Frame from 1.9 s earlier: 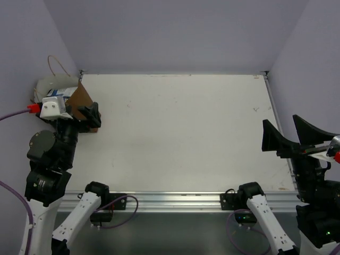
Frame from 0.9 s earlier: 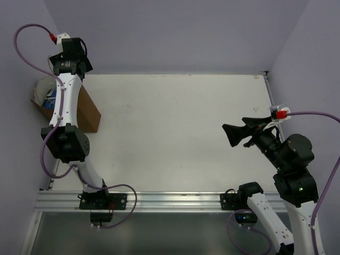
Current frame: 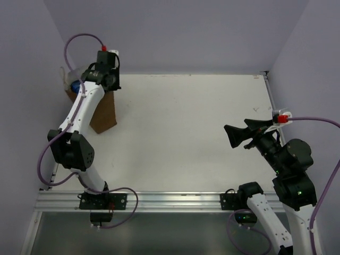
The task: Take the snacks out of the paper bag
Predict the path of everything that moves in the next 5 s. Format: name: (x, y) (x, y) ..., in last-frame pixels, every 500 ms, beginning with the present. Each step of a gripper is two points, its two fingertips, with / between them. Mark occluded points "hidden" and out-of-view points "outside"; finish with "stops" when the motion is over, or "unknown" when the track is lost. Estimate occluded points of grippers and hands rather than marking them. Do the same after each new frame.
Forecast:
brown paper bag: (93, 101) (134, 101) (149, 105) (159, 108) (159, 108) (158, 110) (153, 116) (148, 120) (147, 122) stops
blue and white chip bag: (82, 88) hidden hidden (157, 101) (157, 101) (156, 104) (152, 111) (149, 118) (148, 122) (147, 121) (148, 111)
robot's left gripper: (115, 87)/(115, 87) (146, 112)/(146, 112) (142, 104)/(156, 114) (124, 69)/(144, 81) (142, 75)/(152, 83) (149, 83)/(149, 83) (136, 95)/(136, 95) (130, 99)/(130, 99) (130, 102)/(130, 102) (130, 103)/(130, 103) (127, 103)/(127, 103)
robot's right gripper: (226, 124)/(244, 119) (225, 124)/(244, 118) (226, 123)/(245, 118) (225, 123)/(244, 118) (218, 127)/(235, 119) (215, 130)/(231, 120) (201, 124)/(214, 109) (148, 115)/(163, 101) (140, 123)/(157, 113) (145, 120)/(148, 118) (150, 111)/(151, 111)

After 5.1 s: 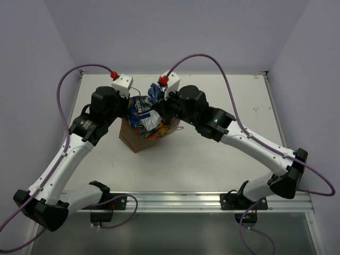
blue and white chip bag: (149, 108) (205, 80) (206, 106) (206, 112) stops
blue M&M's packet: (139, 124) (138, 119) (138, 119) (138, 119) (139, 119) (138, 119) (138, 118) (171, 106) (229, 100) (235, 115) hidden
robot's left gripper: (126, 102)/(126, 102) (128, 98)/(128, 98) stops
robot's right gripper: (153, 106)/(154, 105) (207, 79)/(207, 79) (201, 104)/(212, 104) (177, 96)/(192, 88) (143, 125)/(154, 116) (136, 123)/(149, 120) (138, 118)/(140, 117) (169, 104)/(169, 104) (230, 103)/(231, 103) (231, 104)/(241, 111) (175, 107)/(185, 96)

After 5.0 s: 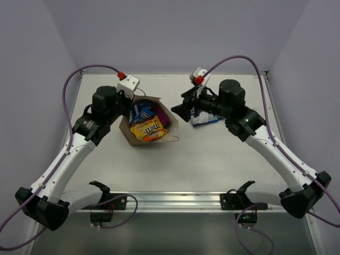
yellow M&M's packet: (147, 127) (146, 128) (144, 127) (144, 125) (171, 110) (195, 115) (202, 137) stops
blue M&M's packet: (142, 116) (142, 116) (142, 116) (142, 116) (141, 117) (141, 117) (141, 117) (141, 117) (140, 117) (140, 116) (150, 109)
robot's right gripper: (172, 109)/(181, 96) (149, 134)/(151, 118) (147, 129)/(148, 120) (149, 124)/(149, 121) (171, 108)/(173, 105) (202, 130)/(204, 129) (187, 119)/(198, 114) (145, 109)/(155, 100) (135, 118)/(149, 116) (138, 115)/(142, 115) (144, 112)/(144, 112)

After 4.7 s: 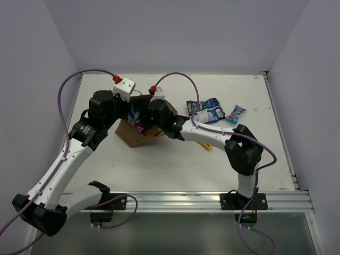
brown paper bag: (145, 121) (145, 121) (144, 120) (145, 119) (145, 119) (147, 120) (147, 120) (147, 120) (147, 120) (143, 121) (139, 126)
blue M&M's packet: (140, 115) (158, 103) (218, 123) (238, 138) hidden hidden (239, 141) (239, 141) hidden (239, 141) (239, 141)
blue Doritos bag: (136, 112) (135, 113) (135, 112) (136, 111) (138, 110) (139, 111) (139, 111) (140, 112) (146, 113) (183, 103) (184, 92)
orange snack bag: (152, 131) (153, 129) (152, 129) (151, 131) (151, 132) (154, 133) (155, 133) (155, 133) (153, 132) (150, 133) (145, 137)
purple snack bag: (149, 119) (148, 119) (147, 117) (148, 118) (149, 118) (150, 120) (150, 121) (150, 122) (150, 120) (146, 119) (141, 122)
robot's left gripper: (128, 101)/(128, 101) (123, 100)/(123, 100) (123, 99)/(123, 99) (128, 97)/(128, 97) (130, 98)/(130, 98) (136, 101)/(136, 101) (138, 102)/(138, 102) (137, 102)/(137, 102) (130, 99)/(130, 99) (124, 99)/(124, 99) (117, 104)/(117, 104)
robot's right gripper: (140, 115)/(140, 115) (155, 99)/(155, 99) (234, 116)/(234, 116) (230, 126)/(241, 133) (164, 119)/(172, 104) (144, 122)/(148, 106) (140, 114)/(144, 99) (141, 108)/(141, 108) (152, 101)/(152, 100) (197, 84)/(198, 84) (192, 77)/(193, 77)

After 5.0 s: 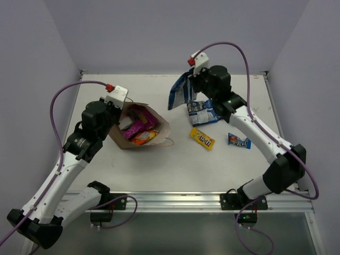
blue Doritos bag: (182, 91) (167, 101) (166, 102) (168, 102) stops
orange snack bag: (144, 137) (144, 139) (143, 139) (139, 142) (136, 144) (141, 141) (141, 141) (141, 142) (141, 142) (140, 142) (136, 134)
purple snack bag: (141, 122) (141, 124) (140, 124) stops
robot's left gripper: (117, 104)/(117, 104) (121, 107)/(121, 107) (126, 106)/(126, 106) (127, 107)/(127, 107) (128, 111)/(128, 111) stops
robot's right gripper: (190, 75)/(190, 75) (169, 110)/(175, 104) (160, 116)/(169, 101) (135, 154)/(139, 140) (136, 149)/(140, 134) (140, 143)/(142, 129) (144, 139)/(147, 125) (147, 149)/(148, 134) (145, 147)/(145, 138) (146, 141)/(146, 141) (147, 128)/(147, 127)

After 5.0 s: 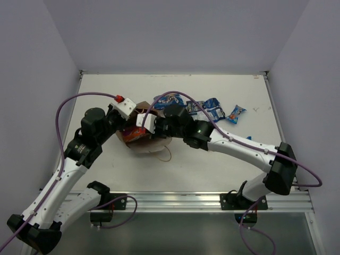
brown paper bag: (143, 127) (142, 125) (139, 128) (136, 131) (134, 131) (133, 128) (132, 127) (133, 128) (134, 132) stops
blue Doritos bag: (169, 102) (169, 103) (168, 107) (168, 111) stops
orange snack bag: (135, 133) (168, 115) (175, 134) (172, 153) (171, 156) stops
purple snack bag: (139, 126) (138, 124) (136, 126) (133, 129) (132, 131) (131, 129) (130, 128) (131, 129) (132, 132) stops
robot's left gripper: (130, 110)/(130, 110) (125, 106)/(125, 106) (120, 106)/(120, 106) (114, 109)/(114, 109) (115, 110)/(115, 110) (121, 110)/(121, 110) (118, 110)/(118, 110) (120, 110)/(120, 110) (120, 112)/(120, 112) (122, 112)/(122, 112) (125, 114)/(125, 114)
robot's right gripper: (147, 127)/(147, 127) (175, 113)/(175, 113) (188, 134)/(189, 134) (167, 153)/(173, 142) (142, 135)/(145, 120) (132, 141)/(132, 124) (126, 138)/(126, 126) (128, 135)/(128, 134) (131, 134)/(132, 125) (136, 142)/(136, 126) (133, 134)/(132, 128)

